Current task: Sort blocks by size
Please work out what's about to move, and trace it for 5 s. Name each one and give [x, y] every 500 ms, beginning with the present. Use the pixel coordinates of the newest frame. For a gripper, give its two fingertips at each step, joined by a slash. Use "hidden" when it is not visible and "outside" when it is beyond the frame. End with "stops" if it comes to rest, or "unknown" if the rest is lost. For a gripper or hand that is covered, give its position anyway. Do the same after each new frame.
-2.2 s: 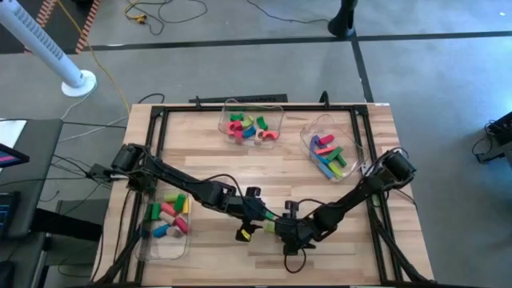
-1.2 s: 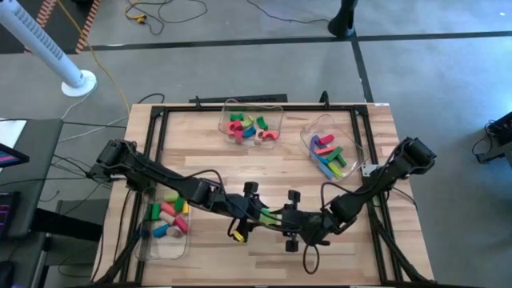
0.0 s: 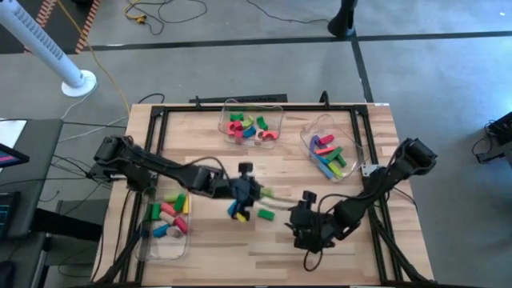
light green arch block: [266, 193] [261, 141] [250, 116] [261, 119] [271, 122] stops
robot's left gripper: [264, 185]/[264, 193] [257, 124]/[260, 131] [248, 116]/[251, 120] [250, 118]/[254, 125] [257, 125]/[261, 133] [264, 165]/[263, 176] [266, 200]/[262, 211] [264, 208]/[260, 218] [265, 211]/[261, 221] stops
robot's right gripper: [285, 223]/[288, 208] [292, 225]/[295, 211] [290, 223]/[292, 209] [290, 224]/[292, 210] [290, 224]/[292, 210] [290, 224]/[293, 210] [290, 225]/[292, 210] [289, 226]/[292, 212] [289, 225]/[292, 211] [289, 225]/[292, 211] [284, 234]/[285, 218]

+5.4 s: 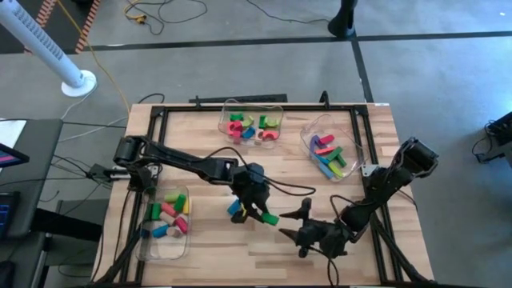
green rectangular block: [270, 218] [271, 220] [271, 221] [272, 222] [280, 208] [297, 184] [321, 161] hidden hidden hidden hidden
robot's left gripper: [267, 217]/[264, 222] [269, 219]/[265, 224] [270, 219]/[267, 224] [270, 218]/[266, 224] [258, 200]/[253, 208] [231, 185]/[229, 195] [224, 194]/[222, 204] [223, 199]/[221, 209] [221, 206]/[218, 216] stops
robot's right gripper: [278, 228]/[279, 213] [274, 226]/[274, 211] [273, 225]/[272, 216] [273, 224]/[273, 218] [280, 210]/[281, 205] [297, 182]/[300, 177] [319, 162]/[323, 158] [326, 159]/[330, 155] [329, 155]/[333, 151] [325, 155]/[334, 146] [296, 163]/[303, 151]

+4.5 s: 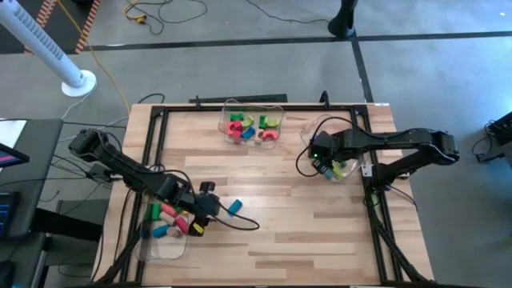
blue cylinder block: [234, 207] [234, 207] [234, 207] [234, 207] [234, 207] [234, 208] [234, 209] [235, 200] [236, 194] stops
robot's left gripper: [219, 210]/[216, 220] [220, 207]/[218, 217] [218, 206]/[217, 217] [216, 209]/[214, 220] [216, 209]/[215, 220] [216, 209]/[214, 220] [215, 207]/[214, 218] [226, 196]/[226, 207] [234, 189]/[235, 200] [234, 186]/[236, 196] [235, 188]/[236, 196]
robot's right gripper: [325, 155]/[334, 146] [296, 163]/[303, 151] [259, 200]/[258, 187] [241, 209]/[238, 196] [238, 210]/[233, 197] [238, 211]/[235, 202] [238, 213]/[235, 205] [235, 200]/[235, 191] [237, 195]/[238, 186] stops

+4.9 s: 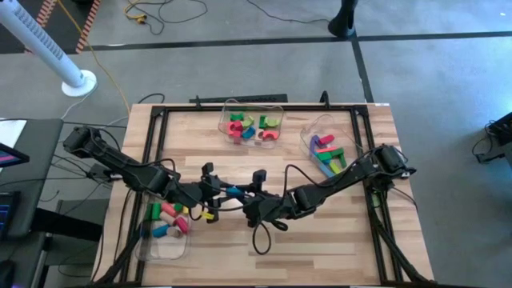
blue cylinder block: [234, 191] [234, 191] [227, 197] [205, 203] [180, 211] [170, 224] [168, 240] [169, 248] stops
robot's left gripper: [235, 187]/[236, 196] [235, 189]/[236, 197] [229, 192]/[230, 200] [195, 195]/[195, 203] [167, 207]/[169, 215] [169, 213]/[172, 223] [175, 210]/[177, 222] [192, 198]/[193, 212] [183, 170]/[185, 184] [180, 170]/[179, 184] [176, 168]/[173, 182]
robot's right gripper: [235, 192]/[236, 184] [235, 193]/[236, 184] [239, 193]/[241, 180] [250, 191]/[253, 178] [257, 194]/[260, 181] [258, 195]/[260, 182] [258, 197]/[260, 184] [271, 202]/[271, 186] [300, 200]/[299, 183] [314, 188]/[315, 172] [323, 176]/[324, 160]

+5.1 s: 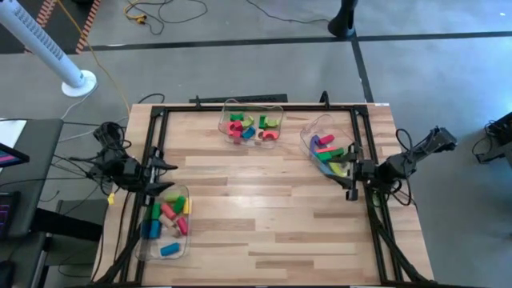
robot's left gripper: [177, 169]/[175, 183] [188, 174]/[187, 187] [191, 177]/[191, 189] stops

